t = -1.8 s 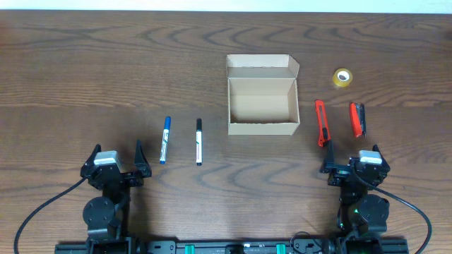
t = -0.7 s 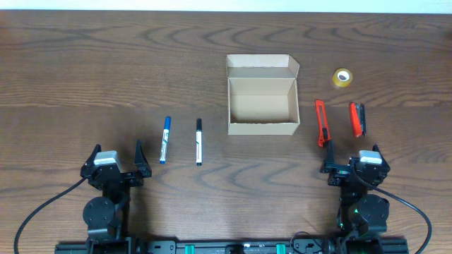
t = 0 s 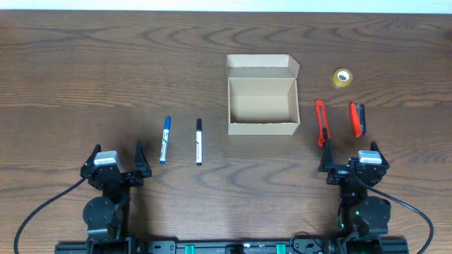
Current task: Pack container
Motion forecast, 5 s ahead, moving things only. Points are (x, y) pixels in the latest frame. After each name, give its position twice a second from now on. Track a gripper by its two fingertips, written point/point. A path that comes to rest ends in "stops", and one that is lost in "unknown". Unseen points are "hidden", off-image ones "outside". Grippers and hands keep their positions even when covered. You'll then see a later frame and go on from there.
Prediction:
robot's right gripper: (328, 140)/(369, 142) (339, 138)/(385, 139) (343, 113)/(392, 112) (352, 72)/(396, 77) (365, 47)/(404, 55) (336, 68)/(368, 71) (328, 70)/(358, 68) (323, 80)/(351, 79) (320, 79)/(349, 77) (320, 71)/(349, 69) (316, 79)/(343, 78)

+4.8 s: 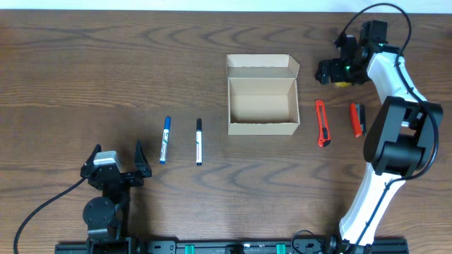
yellow tape roll: (343, 78) (341, 78) (339, 79) (338, 80) (340, 77) (347, 57) (343, 46) (310, 61) (278, 76) (259, 93) (259, 110)
robot's right gripper: (317, 77)/(345, 75) (320, 78)/(338, 77) (320, 79)/(340, 78) (331, 80)/(332, 80) (333, 79)/(333, 79) (343, 53)/(343, 53) (337, 42)/(337, 42) (274, 60)/(274, 60) (252, 79)/(252, 79) (253, 95)/(253, 95) (254, 109)/(255, 109)

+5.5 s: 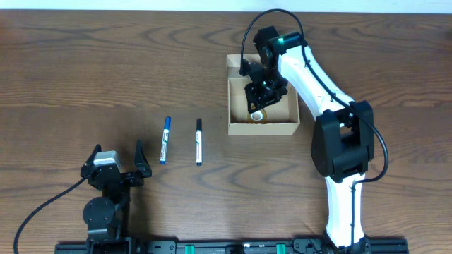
robot's right gripper: (251, 111)/(258, 108) (284, 62)/(308, 55) (373, 71)/(406, 75) (360, 100)/(389, 104) (363, 100)/(399, 105) (343, 120)/(372, 124) (345, 120)/(375, 124) (345, 121)/(377, 122) (347, 122)/(379, 122) (345, 119)/(376, 119) (345, 120)/(371, 121)

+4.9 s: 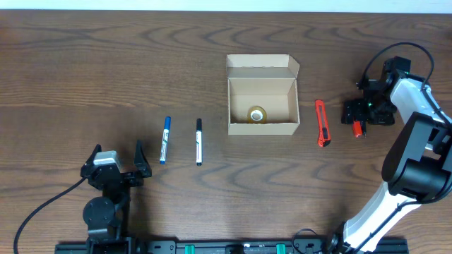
red and black stapler: (358, 119) (357, 119) (355, 119) (354, 119) (315, 102) (276, 84) (262, 96) (263, 114) stops
robot's right gripper: (345, 120)/(372, 121) (352, 120)/(364, 121) (358, 120)/(358, 120) (353, 117)/(354, 117) (347, 69)/(347, 69) (269, 71)/(270, 70) (261, 102)/(261, 101) (261, 116)/(264, 113) (255, 116)/(268, 108) (275, 78)/(294, 69) (350, 74)/(378, 73)

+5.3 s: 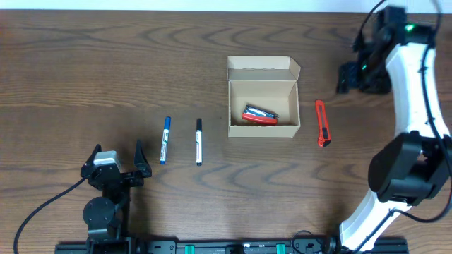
red utility knife: (323, 123) (323, 123) (323, 123) (323, 123) (323, 123) (323, 123) (323, 120) (322, 102) (321, 84) (297, 73) (262, 84)
robot's right gripper: (337, 92)/(362, 93) (316, 117)/(338, 117) (314, 120)/(336, 120) (312, 123)/(335, 122) (317, 122)/(340, 122) (317, 124)/(341, 124) (323, 126)/(332, 126) (326, 126)/(327, 126) (321, 108)/(321, 108) (301, 72)/(301, 72) (263, 80)/(263, 80)

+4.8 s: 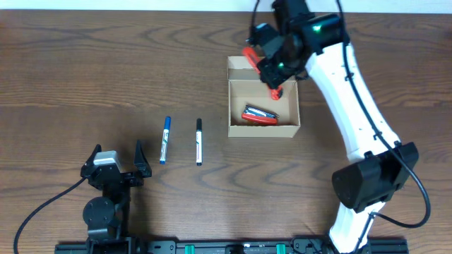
red utility knife: (263, 73) (261, 99) (261, 109) (263, 109) (267, 109) stops
robot's left gripper: (101, 146)/(138, 142) (101, 146)/(138, 142) (101, 146)/(138, 142) (101, 146)/(138, 142) (101, 146)/(138, 142) (101, 146)/(138, 142) (101, 146)/(138, 142) (103, 146)/(140, 143) (80, 175)/(133, 183) (103, 146)/(152, 166) (99, 127)/(140, 129)
robot's right gripper: (265, 76)/(265, 76) (263, 103)/(263, 103) (263, 112)/(263, 112) (259, 116)/(268, 110) (259, 107)/(280, 94) (315, 48)/(356, 39) (396, 51)/(444, 57) (410, 54)/outside stops

